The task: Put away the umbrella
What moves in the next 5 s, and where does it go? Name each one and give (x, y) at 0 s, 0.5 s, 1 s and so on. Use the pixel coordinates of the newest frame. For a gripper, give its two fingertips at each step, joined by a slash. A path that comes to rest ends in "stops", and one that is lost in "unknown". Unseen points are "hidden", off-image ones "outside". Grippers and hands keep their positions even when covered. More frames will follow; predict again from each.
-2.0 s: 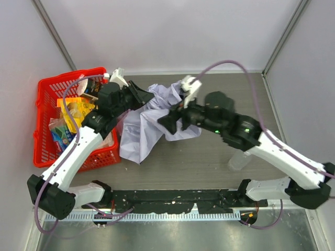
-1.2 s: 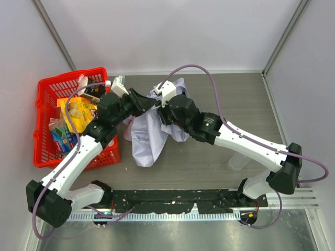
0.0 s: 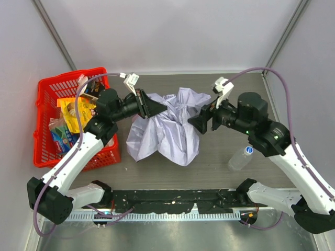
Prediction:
lavender folding umbrella: (167, 125) (169, 127) (167, 125) (167, 120) (167, 116) (171, 113) (192, 98) (196, 106) (190, 131) (186, 131) (186, 131)
robot's left gripper: (165, 106)/(167, 107) (167, 106)/(168, 107) (171, 107)/(172, 107) (175, 104)/(176, 104) (178, 101)/(178, 101) (161, 101)/(166, 102) (125, 98)/(139, 99) (121, 114)/(136, 114) (133, 122)/(145, 120) (156, 133)/(165, 129) (160, 145)/(171, 132)
robot's right gripper: (189, 119)/(201, 109) (187, 125)/(197, 117) (169, 127)/(179, 115) (162, 123)/(174, 112) (161, 117)/(170, 110) (169, 121)/(176, 115) (198, 82)/(205, 77) (180, 135)/(181, 129) (175, 152)/(178, 147) (170, 150)/(172, 147) (171, 150)/(173, 148)

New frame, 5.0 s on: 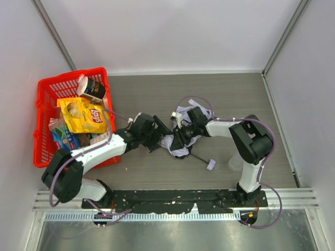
robot's left gripper: (160, 145)/(172, 132) (164, 150)/(173, 134) (168, 145)/(173, 134) (169, 141)/(171, 138) (168, 141)/(171, 138) (167, 142)/(170, 139) stops
robot's right gripper: (171, 150)/(173, 148) (172, 150)/(174, 147) (172, 150)/(174, 147) (171, 151)/(174, 148) (179, 138)/(190, 135) (201, 119)/(212, 123) (206, 110)/(206, 110) (204, 106)/(204, 106) (196, 119)/(206, 120) (188, 137)/(198, 137) (188, 134)/(188, 134)

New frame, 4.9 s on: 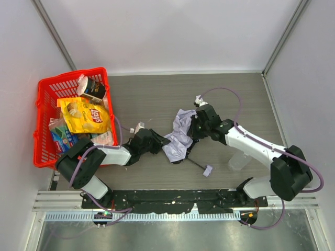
robot's right gripper: (188, 134)/(188, 134) (182, 129)/(182, 129) (178, 146)/(178, 146) (194, 113)/(201, 113) (176, 146)/(187, 140) (175, 151)/(186, 144) (181, 138)/(181, 138) (194, 120)/(194, 120) (194, 117)/(196, 116) (174, 148)/(183, 137) (171, 158)/(177, 147)

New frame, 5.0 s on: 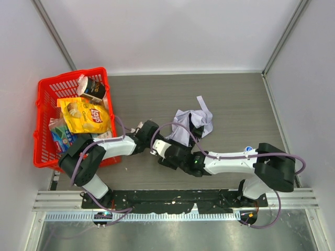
lavender folding umbrella: (188, 133) (186, 132) (184, 131) (184, 130) (186, 129) (188, 128) (188, 127) (191, 127) (193, 128) stops
robot's left gripper: (166, 147)/(169, 143) (163, 146)/(166, 141) (156, 141)/(162, 135) (155, 136)/(166, 127) (164, 141)/(175, 131) (167, 140)/(174, 126) (172, 134)/(174, 131) (173, 133)/(174, 130) (170, 135)/(172, 133) (168, 137)/(170, 134) (159, 139)/(169, 129)
robot's right gripper: (170, 158)/(176, 146) (172, 149)/(173, 146) (164, 146)/(167, 144) (167, 142)/(169, 142) (174, 138)/(175, 138) (174, 138)/(176, 138) (175, 138)/(177, 138) (174, 134)/(184, 132) (170, 146)/(181, 134) (174, 141)/(180, 137) (174, 139)/(177, 137)

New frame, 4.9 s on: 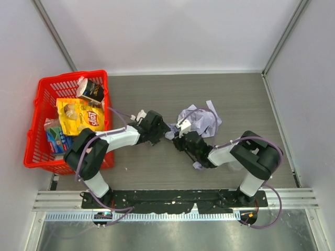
lavender folding umbrella: (195, 128) (190, 126) (190, 126) (190, 127) (189, 130) (187, 132) (188, 132) (189, 131) (190, 130) (190, 128) (190, 126)
robot's left gripper: (159, 139)/(169, 129) (157, 139)/(168, 127) (168, 136)/(176, 123) (172, 132)/(174, 129) (166, 136)/(169, 133) (166, 136)/(169, 134) (166, 137)/(169, 134) (168, 137)/(170, 134) (168, 138)/(171, 134) (168, 137)/(170, 134) (157, 135)/(168, 124)
robot's right gripper: (174, 139)/(177, 137) (175, 136)/(176, 136) (175, 137)/(176, 138) (175, 136)/(177, 137) (191, 116)/(202, 117) (196, 129)/(199, 128) (190, 129)/(202, 126) (170, 137)/(180, 128) (167, 147)/(178, 136) (173, 141)/(175, 139) (172, 138)/(175, 136)

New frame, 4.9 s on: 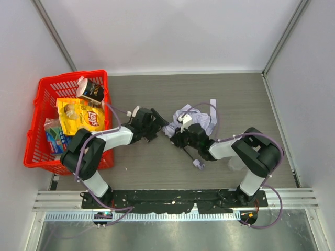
lavender folding umbrella: (190, 126) (187, 123) (187, 123) (188, 123) (189, 124) (189, 126) (189, 127) (189, 126) (188, 124) (185, 121) (185, 120)
robot's left gripper: (157, 135)/(168, 123) (160, 134)/(170, 123) (166, 134)/(176, 122) (171, 128)/(172, 126) (170, 130)/(173, 126) (170, 134)/(174, 130) (170, 135)/(174, 131) (169, 135)/(172, 131) (158, 135)/(168, 123) (163, 135)/(173, 123) (163, 131)/(172, 119)
robot's right gripper: (172, 138)/(175, 137) (171, 135)/(173, 135) (171, 133)/(172, 134) (171, 132)/(172, 134) (173, 129)/(181, 130) (167, 142)/(178, 132) (171, 142)/(180, 132) (173, 138)/(177, 134) (173, 134)/(178, 131) (170, 131)/(174, 129) (171, 130)/(174, 129)

